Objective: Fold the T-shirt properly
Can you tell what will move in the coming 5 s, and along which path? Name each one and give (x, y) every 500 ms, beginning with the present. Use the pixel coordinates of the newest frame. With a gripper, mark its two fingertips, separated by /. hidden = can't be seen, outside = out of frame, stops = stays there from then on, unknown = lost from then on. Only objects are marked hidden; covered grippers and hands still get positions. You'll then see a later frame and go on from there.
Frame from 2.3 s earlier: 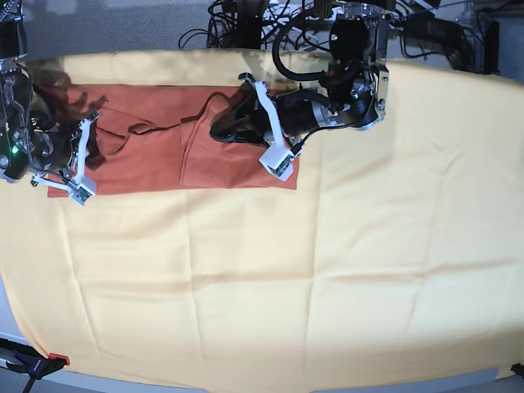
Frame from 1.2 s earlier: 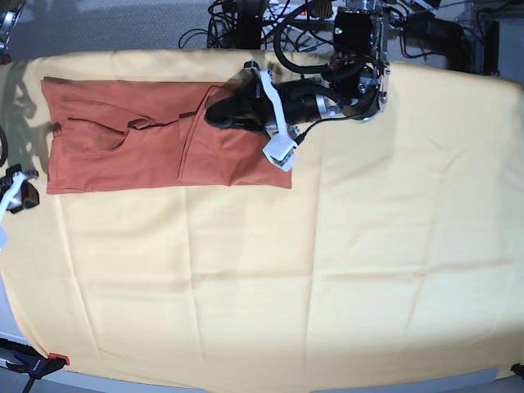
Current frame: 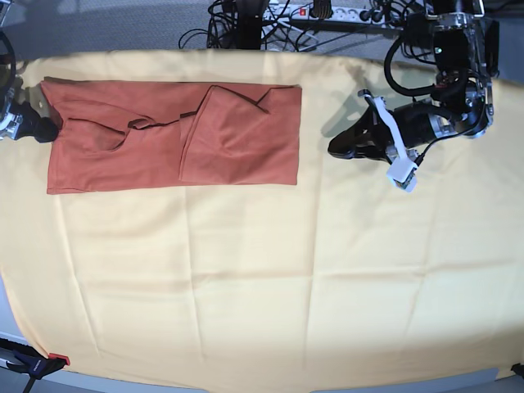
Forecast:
red T-shirt: (172, 135) (172, 135) (166, 134) (152, 132) (144, 132) (145, 133) (155, 133) (163, 133) (166, 133) (170, 132) (172, 132)
robot's right gripper: (57, 137)/(46, 133) (72, 138)/(62, 134) (89, 133)/(84, 131) (79, 131)/(78, 131) (37, 152)/(35, 153) (64, 158)/(62, 159) (129, 151)/(127, 154) (166, 148)/(164, 150) (186, 149)/(184, 151) (192, 136)/(166, 163) (182, 145)/(150, 171)

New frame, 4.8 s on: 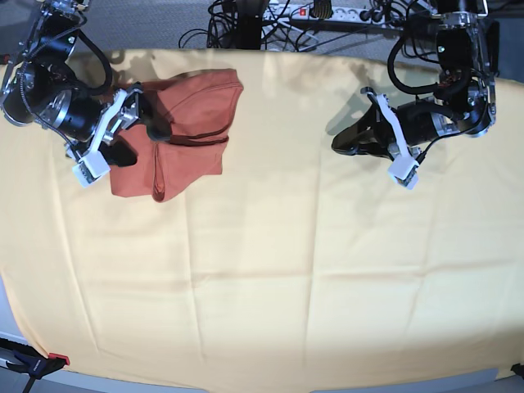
red T-shirt: (172, 132) (172, 132) (174, 133) (177, 135) (178, 136) (178, 136) (177, 137) (177, 137) (182, 146) (187, 152) (187, 152)
robot's left gripper: (336, 146)/(336, 146) (336, 146)/(336, 146) (335, 146)/(335, 146) (329, 142)/(329, 142) (271, 93)/(271, 93) (213, 67)/(213, 67) (194, 81)/(194, 80) (199, 86)/(199, 85) (227, 118)/(227, 118) (246, 156)/(246, 156) (267, 200)/(267, 200)
robot's right gripper: (173, 141)/(141, 166) (193, 144)/(163, 170) (203, 172)/(200, 174) (223, 207)/(195, 233) (142, 220)/(141, 221) (129, 203)/(128, 204) (139, 197)/(138, 198) (140, 186)/(139, 186) (134, 158)/(133, 159) (135, 170)/(134, 171) (117, 179)/(116, 179)

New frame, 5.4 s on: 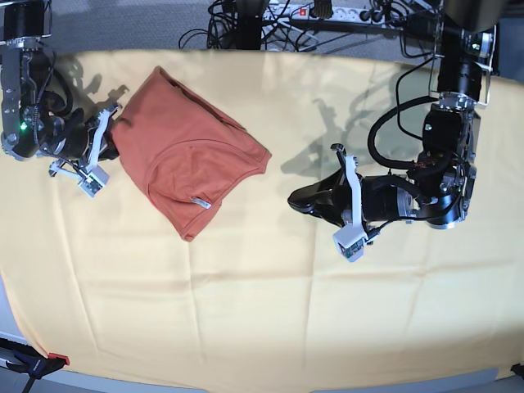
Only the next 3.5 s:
red T-shirt: (187, 152) (198, 138) (202, 129) stops
robot's left gripper: (293, 200)/(293, 199) (302, 195)/(302, 195) (304, 192)/(304, 191) (310, 167)/(310, 167) (359, 89)/(358, 89) outside outside outside
robot's right gripper: (129, 153)/(128, 154) (158, 93)/(158, 94) (148, 102)/(148, 103) (91, 136)/(90, 137) (76, 77)/(75, 78) outside outside outside

